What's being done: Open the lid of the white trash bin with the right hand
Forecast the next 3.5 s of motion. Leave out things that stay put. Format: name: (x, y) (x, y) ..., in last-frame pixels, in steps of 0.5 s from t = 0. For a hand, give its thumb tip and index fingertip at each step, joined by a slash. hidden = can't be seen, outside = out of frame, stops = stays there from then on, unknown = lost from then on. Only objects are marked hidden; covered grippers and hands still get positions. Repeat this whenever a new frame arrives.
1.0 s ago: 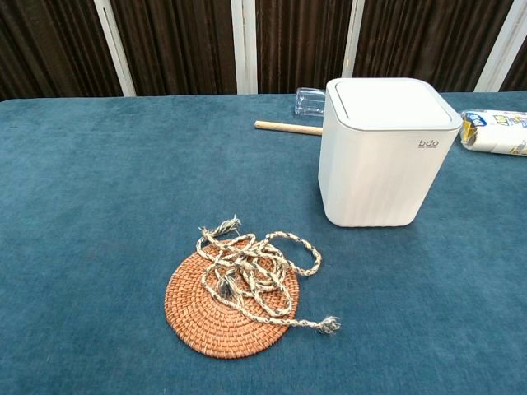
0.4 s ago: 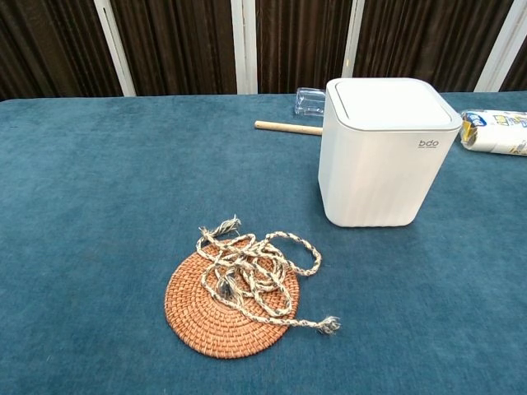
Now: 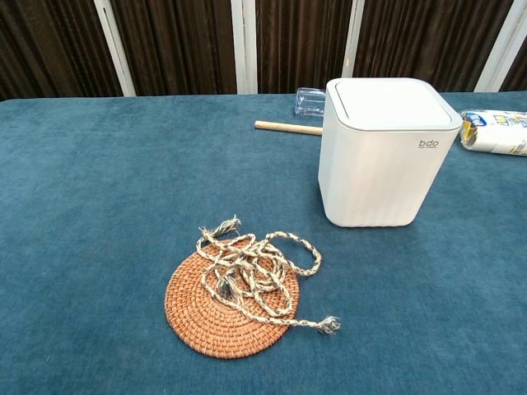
white trash bin lid: (390, 103) (390, 103) (390, 103) (390, 103) (391, 105) (392, 65) (385, 58) (385, 58)
right robot hand: outside outside (498, 118)/(431, 93) (455, 126)/(400, 118) (456, 128)/(402, 120) (481, 77)/(427, 39) outside outside

